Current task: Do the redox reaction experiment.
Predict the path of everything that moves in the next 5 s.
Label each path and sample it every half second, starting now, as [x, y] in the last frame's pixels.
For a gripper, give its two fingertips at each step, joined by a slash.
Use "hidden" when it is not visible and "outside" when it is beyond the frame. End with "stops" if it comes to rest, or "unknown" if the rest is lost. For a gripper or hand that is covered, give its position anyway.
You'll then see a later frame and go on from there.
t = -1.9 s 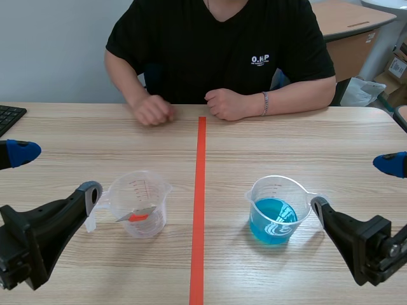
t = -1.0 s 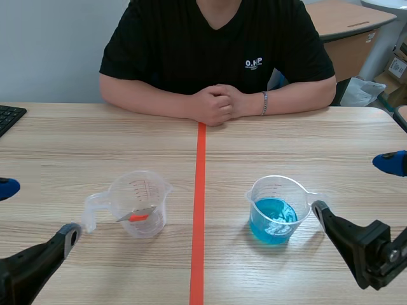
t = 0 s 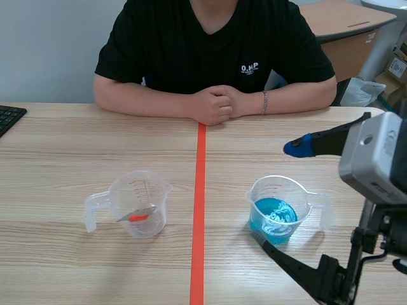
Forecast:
metal plate with red tape tab: [139, 217] [139, 217] [139, 217] [139, 217] [139, 217] [139, 212] [139, 199] [146, 179] [152, 146] [174, 137] [215, 135]
robot's right gripper: [258, 234]/[289, 157] [209, 248]/[233, 162] [158, 258]/[176, 173] [140, 244]/[150, 194] [139, 228]/[142, 216] [139, 219]/[140, 216] [147, 190]/[147, 187] [154, 150]/[155, 148] [161, 107]/[162, 105] [187, 82]/[188, 79] [248, 57]/[249, 54]

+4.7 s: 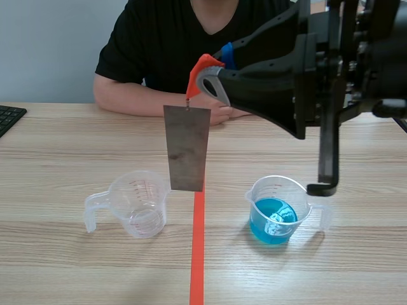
metal plate with red tape tab: [188, 140] [233, 131] [268, 122] [269, 117] [269, 112] [277, 94] [287, 101] [272, 141] [300, 142] [306, 145] [306, 147]
robot's right gripper: [209, 83]/[210, 80] [264, 50]/[265, 48] [316, 63]/[316, 62] [329, 65]/[329, 63] [311, 67]/[311, 65] [314, 40]/[315, 38] [321, 51]/[322, 49] [311, 89]/[312, 87] [342, 95]/[342, 93] [348, 102]/[349, 100] [348, 103]/[349, 101]

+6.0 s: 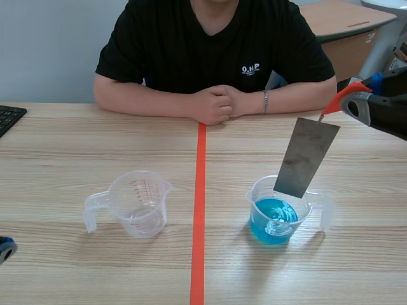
robot's left gripper: [7, 243]/[7, 243] [83, 189]/[83, 189] [172, 160]/[172, 160] [208, 171]/[208, 171] [244, 176]/[244, 176] [249, 175]/[249, 175] [249, 175]/[249, 175] [249, 175]/[249, 175] [246, 175]/[246, 175] [187, 194]/[187, 194] [81, 274]/[81, 274]

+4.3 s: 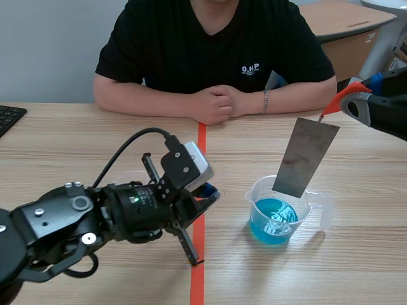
metal plate with red tape tab: [307, 151] [308, 153] [308, 153] [298, 153] [288, 157] [290, 167] [287, 181] [286, 183] [286, 185] [286, 181] [287, 173]
robot's left gripper: [216, 189]/[216, 189] [123, 226]/[123, 226] outside outside outside stops
robot's right gripper: [348, 106]/[349, 104] [348, 106]/[349, 104] [348, 115]/[349, 113] [344, 108]/[344, 106] [327, 116]/[327, 114] [324, 130]/[325, 128] [306, 154]/[307, 153] [303, 155]/[304, 153] [303, 155]/[304, 153] [303, 155]/[304, 153] [299, 154]/[300, 152]

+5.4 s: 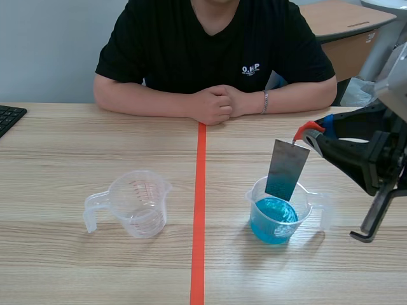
metal plate with red tape tab: [287, 166] [290, 151] [300, 142] [307, 136] [310, 133] stops
robot's left gripper: outside outside outside outside outside [49, 238]/[49, 238] [139, 193]/[139, 193] [219, 167]/[219, 167] [235, 165]/[235, 165] [253, 164]/[253, 164] [259, 166]/[259, 166]
robot's right gripper: [307, 137]/[308, 135] [315, 112]/[316, 110] [319, 94]/[321, 92] [351, 79]/[353, 77] [350, 78]/[352, 76] stops

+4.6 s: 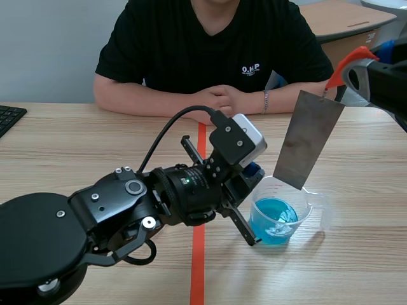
metal plate with red tape tab: [309, 132] [309, 132] [309, 132] [309, 132] [306, 135] [301, 139] [294, 138] [294, 140] [292, 156] [289, 176] [287, 193]
robot's left gripper: [256, 169]/[256, 169] [259, 166]/[259, 166] [259, 165]/[259, 165] [259, 165]/[259, 165] [213, 187]/[213, 187] [116, 221]/[116, 221] outside outside outside stops
robot's right gripper: [350, 76]/[351, 74] [350, 76]/[351, 74] [350, 76]/[351, 74] [350, 76]/[351, 74] [350, 76]/[351, 74] [331, 88]/[333, 86] [327, 89]/[329, 87] [333, 100]/[334, 97] [330, 106]/[331, 104] [320, 134]/[321, 132] [313, 165]/[314, 163]

